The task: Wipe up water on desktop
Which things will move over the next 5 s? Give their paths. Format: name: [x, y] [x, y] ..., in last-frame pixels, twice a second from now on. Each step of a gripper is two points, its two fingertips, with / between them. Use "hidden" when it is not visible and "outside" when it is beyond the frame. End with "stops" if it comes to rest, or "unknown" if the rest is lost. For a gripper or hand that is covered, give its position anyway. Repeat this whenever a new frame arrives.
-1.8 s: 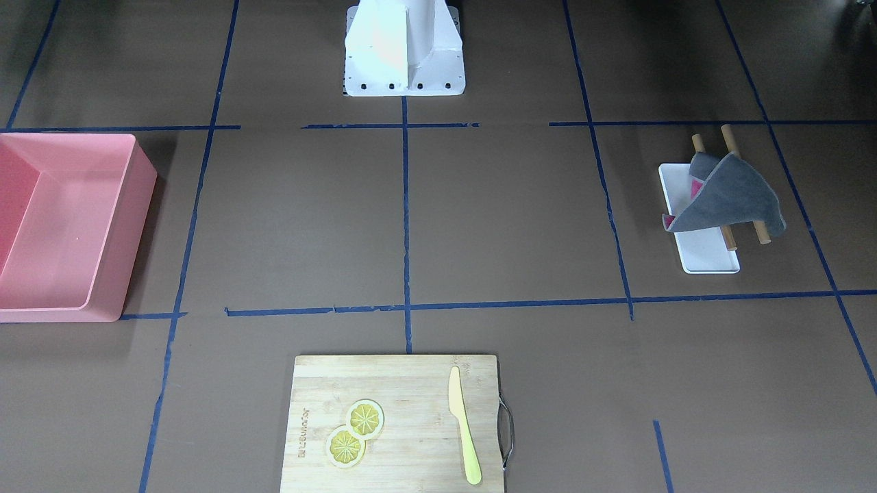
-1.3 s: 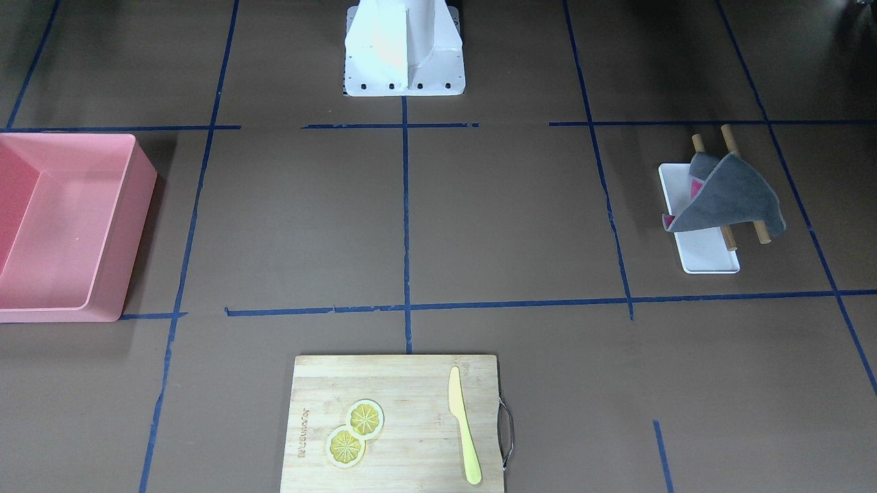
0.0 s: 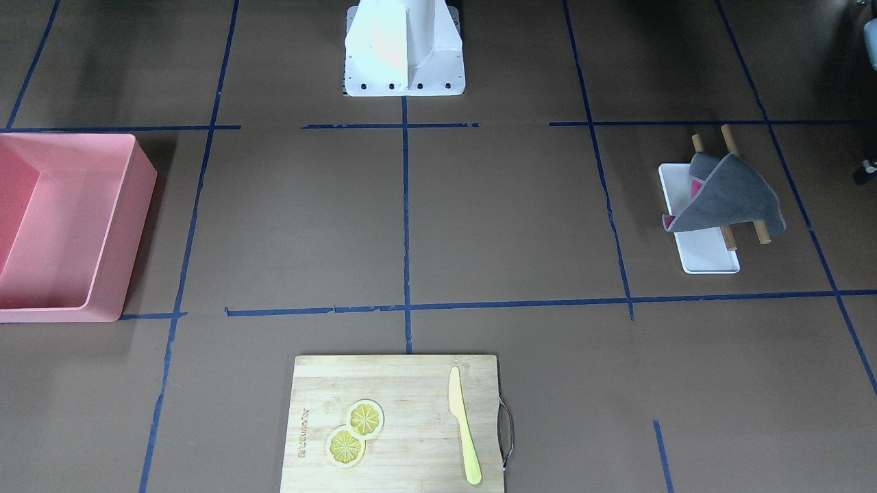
gray and pink cloth: [725, 197] [725, 197] [724, 197] [722, 196] [721, 195] [729, 196] [680, 190] [629, 183] [574, 177] [503, 171] [455, 168]
robot's left gripper: outside/[858, 181] [826, 196]/[779, 192] [798, 198]/[751, 196] [786, 199]/[744, 196] [763, 201]/[758, 200] [759, 197]/[758, 197] [749, 180]/[748, 179] [714, 172]/[713, 173] [595, 157]/[595, 157] [516, 141]/[516, 141] [470, 146]/[470, 147]
robot's right gripper: outside outside outside outside outside outside outside [33, 163]/outside [137, 170]/[82, 207] [265, 160]/[222, 203] [360, 127]/[327, 171]

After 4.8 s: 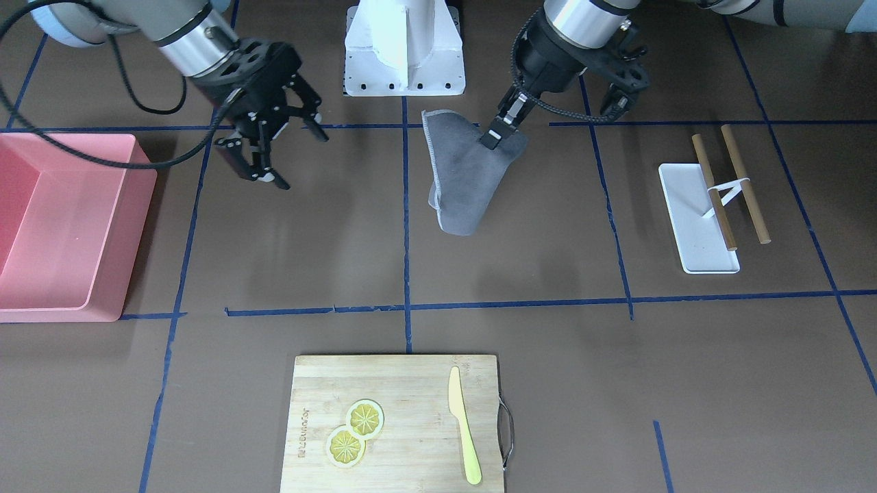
gray and pink cloth: [466, 168] [443, 167] [421, 165] [401, 164] [394, 171] [387, 177] [382, 188] [374, 204] [344, 212] [313, 219] [277, 217]
robot's left gripper: [489, 144]/[488, 144] [452, 149]/[452, 149] [424, 145]/[424, 145] [414, 138]/[413, 138] [412, 136]/[412, 137] [414, 133]/[409, 139] [466, 125]/[437, 140] [548, 143]/[502, 151] [680, 161]/[624, 157] [846, 168]/[787, 159] outside
robot's right gripper: [322, 144]/[286, 188] [382, 116]/[353, 159] [392, 110]/[364, 153] [394, 112]/[368, 152] [389, 131]/[385, 137] [385, 135]/[385, 136] [374, 142]/[373, 143] [337, 156]/[336, 156] [290, 166]/[290, 167] [268, 176]/[267, 176] [241, 174]/[240, 174]

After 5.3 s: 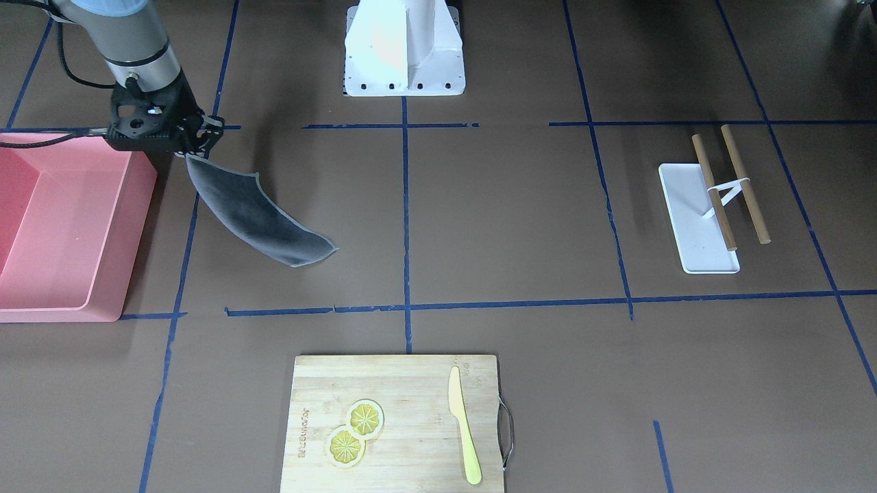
gray and pink cloth: [254, 215] [257, 226] [319, 218] [372, 209] [355, 204] [326, 202] [252, 209] [155, 213] [86, 214] [50, 212] [15, 210]
robot's right gripper: [200, 165]/[199, 165] [225, 173]/[224, 173] [353, 184]/[353, 184] [427, 180]/[426, 180] [363, 191]/[362, 191] [254, 179]/[253, 179] [194, 179]/[194, 179] [126, 178]/[125, 178] [2, 136]/[1, 136] outside outside

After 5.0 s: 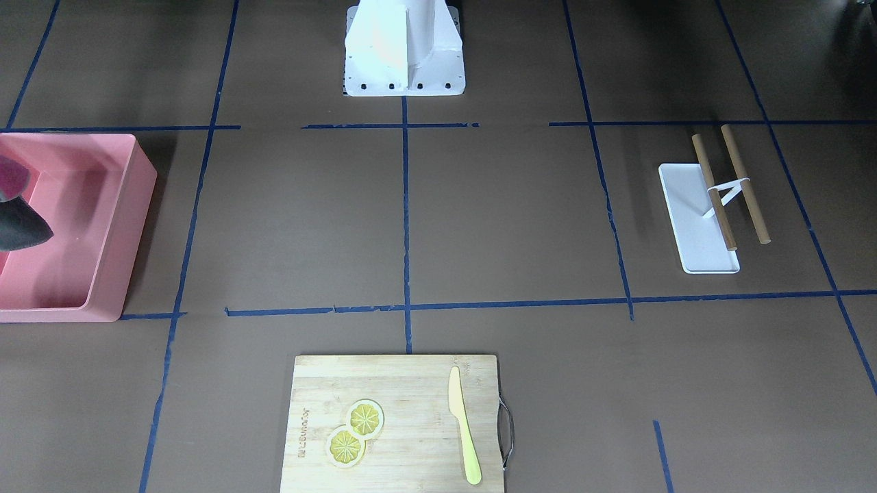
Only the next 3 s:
gray and pink cloth: [12, 210] [39, 219] [56, 227] stops

